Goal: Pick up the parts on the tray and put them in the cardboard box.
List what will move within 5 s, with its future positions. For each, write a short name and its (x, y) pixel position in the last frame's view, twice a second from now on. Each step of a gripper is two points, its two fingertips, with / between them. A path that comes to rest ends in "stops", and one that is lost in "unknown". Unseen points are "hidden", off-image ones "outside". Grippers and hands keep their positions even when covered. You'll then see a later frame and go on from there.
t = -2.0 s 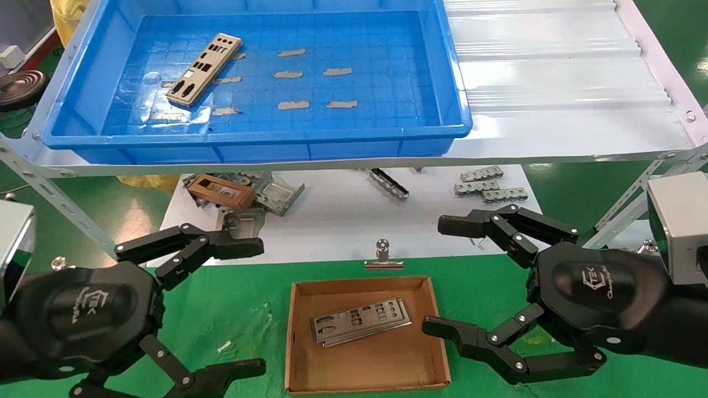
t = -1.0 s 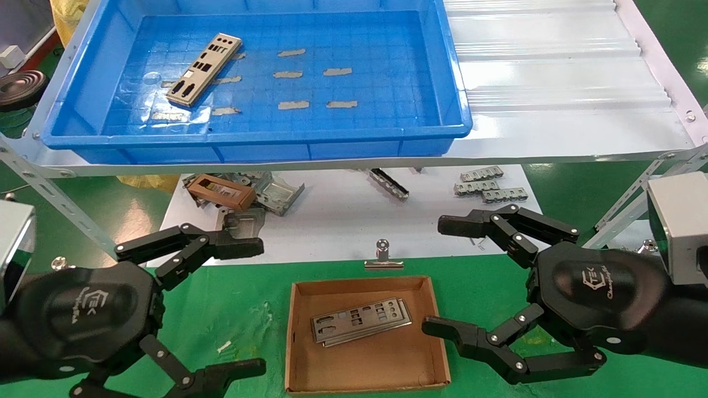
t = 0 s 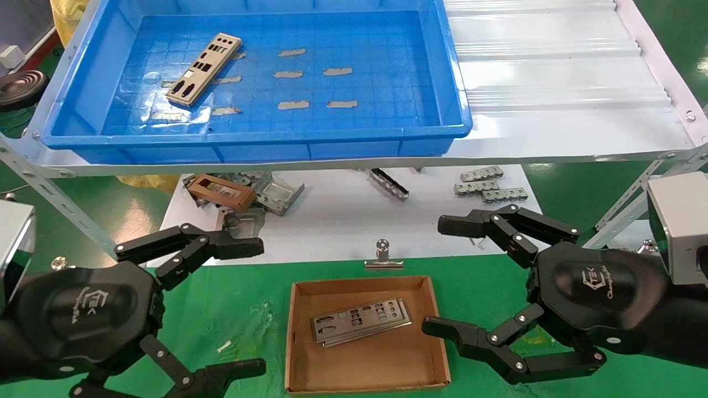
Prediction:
robot's left gripper: (249, 356)/(249, 260) (249, 356)/(249, 260) (249, 356)/(249, 260) (249, 356)/(249, 260) (249, 356)/(249, 260) (249, 356)/(249, 260) (249, 356)/(249, 260) (249, 356)/(249, 260) (253, 342)/(251, 248) (278, 147)/(255, 90) (262, 43)/(226, 14)
robot's right gripper: (466, 318)/(472, 238) (466, 318)/(472, 238) (465, 318)/(472, 238) (461, 311)/(467, 242) (453, 292)/(457, 253) (450, 277)/(452, 266) (451, 273)/(451, 269) (451, 273)/(451, 269) (451, 273)/(451, 269) (451, 274)/(451, 269) (451, 281)/(453, 262)

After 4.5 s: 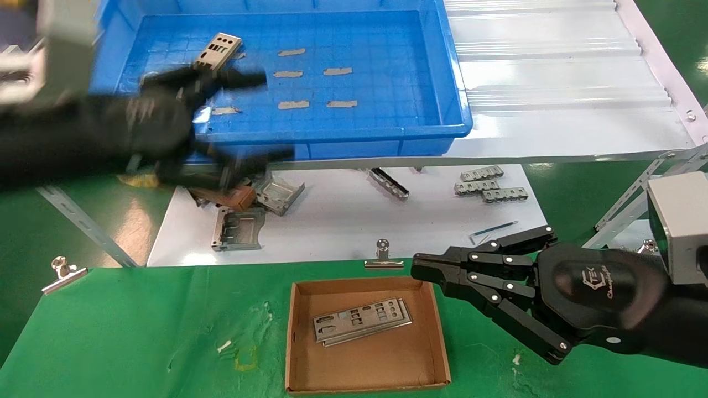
metal I/O shield plate: (205, 69) (205, 69) (205, 69) (205, 69) (204, 68) (202, 63) (200, 41) (218, 21) (271, 50) (321, 175) (360, 304)
robot's left gripper: (278, 147)/(255, 90) (262, 43)/(226, 14) (243, 49)/(204, 29) (240, 52)/(201, 33) (233, 51)/(201, 35) (229, 51)/(211, 42) (225, 16)/(210, 8) outside (303, 11)/outside (345, 150)/(341, 126) (388, 307)/(388, 283)
robot's right gripper: (451, 274)/(451, 269) (451, 281)/(453, 262) (455, 300)/(461, 248) (463, 315)/(470, 240) stops

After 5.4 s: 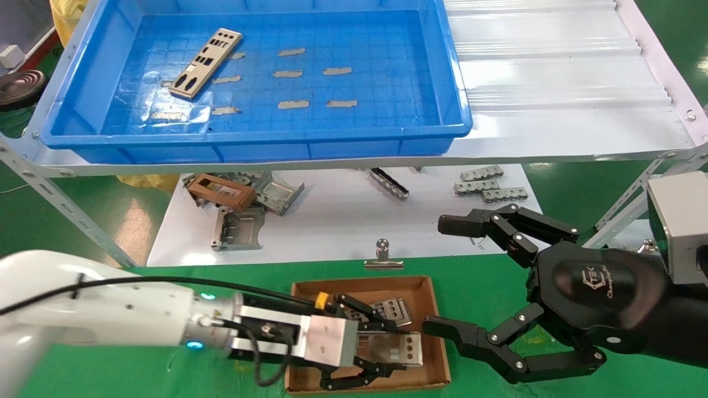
metal I/O shield plate: (371, 348) (361, 325) stops
robot's left gripper: (395, 349)/(397, 328) (389, 338)/(391, 320) (392, 328)/(393, 301) (394, 329)/(388, 282) (381, 326)/(373, 269) (350, 307)/(339, 247) (314, 301)/(303, 236) (276, 318)/(269, 240) (247, 359)/(247, 261) stops

